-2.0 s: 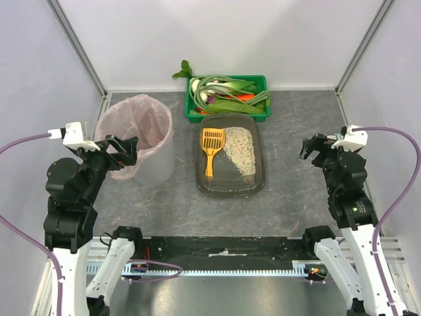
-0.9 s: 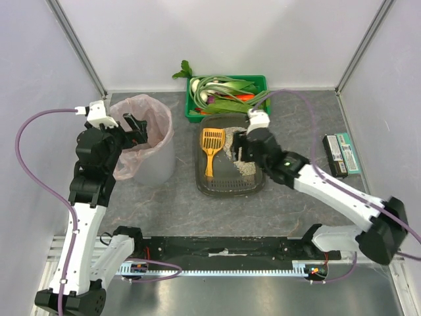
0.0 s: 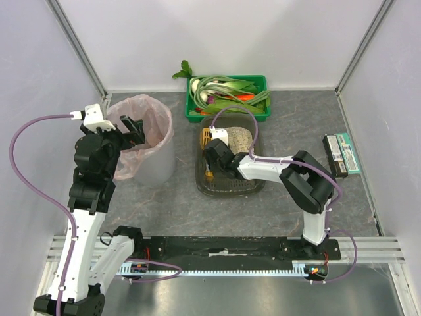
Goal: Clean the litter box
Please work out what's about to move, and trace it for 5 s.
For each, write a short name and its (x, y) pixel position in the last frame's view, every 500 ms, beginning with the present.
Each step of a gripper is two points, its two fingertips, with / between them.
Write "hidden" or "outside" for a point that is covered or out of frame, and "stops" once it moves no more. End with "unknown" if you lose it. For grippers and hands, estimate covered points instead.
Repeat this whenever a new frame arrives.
orange litter scoop: (212, 145) (212, 146) (215, 146) (216, 146) (216, 146) (216, 147) (220, 146) (225, 145) (232, 144) (240, 155) (242, 157)
robot's left gripper: (115, 124)/(140, 119) (116, 124)/(140, 119) (113, 125)/(138, 120) (119, 124)/(144, 121) (125, 123)/(149, 122) (129, 122)/(153, 123) (138, 122)/(160, 126) (148, 123)/(169, 131) (180, 133)/(195, 152) (215, 146)/(224, 167) (235, 151)/(239, 173)
robot's right gripper: (209, 164)/(220, 162) (207, 164)/(220, 162) (222, 163)/(236, 160) (225, 159)/(241, 155) (222, 163)/(235, 158) (225, 164)/(229, 162) (223, 155)/(227, 154) (237, 161)/(240, 158) (244, 158)/(247, 156) (250, 172)/(254, 170) (253, 175)/(257, 173)

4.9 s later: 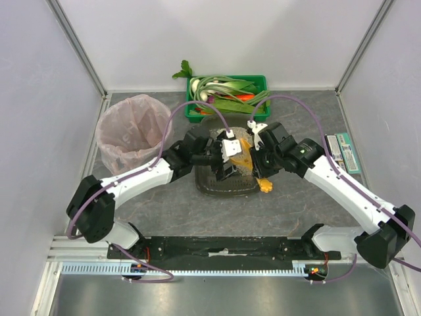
orange litter scoop: (242, 157) (243, 158) (244, 158) (250, 157) (238, 149) (231, 147) (230, 150) (230, 153) (231, 158) (234, 157) (234, 156)
robot's left gripper: (234, 151)/(238, 173) (238, 156)/(241, 167) (241, 166)/(241, 166) (245, 162)/(245, 162) (230, 153)/(230, 153) (228, 152)/(228, 152) (229, 155)/(229, 155) (228, 157)/(228, 157) (226, 153)/(229, 159) (215, 131)/(224, 144) (193, 116)/(210, 126)
robot's right gripper: (253, 175)/(257, 173) (254, 176)/(258, 175) (256, 172)/(260, 170) (254, 166)/(272, 160) (253, 147)/(276, 140) (247, 132)/(265, 123) (245, 140)/(259, 131) (246, 142)/(255, 136) (245, 146)/(254, 139) (250, 146)/(260, 141) (239, 147)/(251, 144)

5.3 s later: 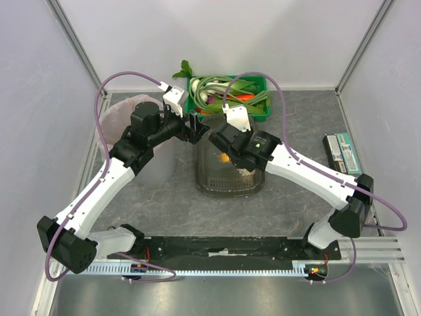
orange litter scoop: (233, 157) (234, 161) hidden hidden hidden (234, 146) (230, 146) (234, 144) (240, 143) (237, 147) (234, 151)
robot's right gripper: (237, 149)/(248, 146) (238, 154)/(249, 151) (238, 152)/(248, 149) (238, 149)/(248, 147) (236, 150)/(245, 148) (246, 157)/(256, 155) (241, 163)/(251, 159) (250, 164)/(260, 160) (255, 166)/(265, 163) (255, 169)/(265, 165) (250, 173)/(260, 169)

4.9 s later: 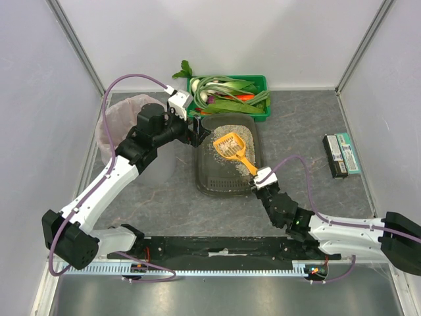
orange litter scoop: (234, 150) (233, 154) (233, 153) (233, 151) (235, 151) (235, 149) (233, 145) (221, 136) (199, 127) (180, 124) (162, 118)
robot's left gripper: (194, 121)/(210, 131) (194, 121)/(210, 131) (194, 121)/(211, 131) (194, 121)/(210, 131) (194, 121)/(210, 131) (194, 121)/(210, 130) (192, 120)/(209, 129) (150, 106)/(173, 109) (126, 108)/(151, 107) (111, 112)/(137, 107) (78, 121)/(104, 111)
robot's right gripper: (250, 173)/(260, 169) (250, 175)/(260, 171) (249, 174)/(259, 170) (249, 173)/(259, 169) (250, 171)/(260, 168) (249, 170)/(259, 167) (250, 170)/(260, 166) (249, 158)/(260, 152) (224, 146)/(234, 138) (203, 142)/(213, 132) (188, 133)/(195, 122)

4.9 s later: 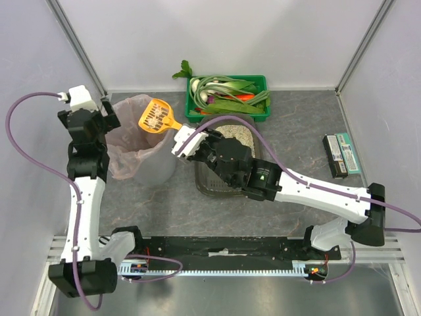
orange litter scoop: (162, 118) (160, 117) (158, 113) (162, 115) (164, 121) (180, 110) (219, 99) (224, 124) (230, 148) (233, 161) (234, 165)
grey bin with pink liner: (137, 139) (137, 139) (137, 139) (142, 142) (152, 144) (156, 144) stops
robot's left gripper: (81, 119)/(107, 110) (79, 123)/(101, 112) (100, 124)/(115, 116) (116, 115)/(124, 112) (128, 113)/(136, 110) (128, 116)/(136, 112) (127, 116)/(138, 111) (113, 120)/(133, 112) (107, 117)/(129, 110) (109, 115)/(134, 111) (124, 102)/(149, 101)
robot's right gripper: (189, 134)/(196, 124) (183, 130)/(187, 119) (178, 127)/(178, 117) (179, 130)/(176, 123) (181, 141)/(177, 136) (189, 132)/(189, 126) (241, 124)/(253, 118) (253, 137)/(265, 132) (240, 151)/(251, 147) (245, 165)/(256, 161) (244, 165)/(254, 161)

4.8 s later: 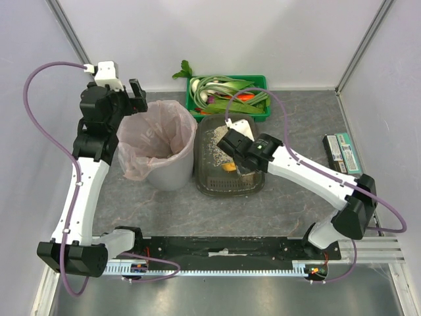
orange litter scoop: (234, 165) hidden hidden (223, 143) (224, 141) (225, 141) (228, 144) (232, 149) (230, 150) stops
robot's left gripper: (118, 94)/(144, 92) (127, 104)/(151, 103) stops
robot's right gripper: (245, 167)/(255, 164) (240, 157)/(250, 154) (236, 154)/(245, 151) (238, 159)/(247, 156) (237, 160)/(246, 157) (242, 162)/(251, 159) (243, 171)/(253, 167) (247, 176)/(257, 173) stops

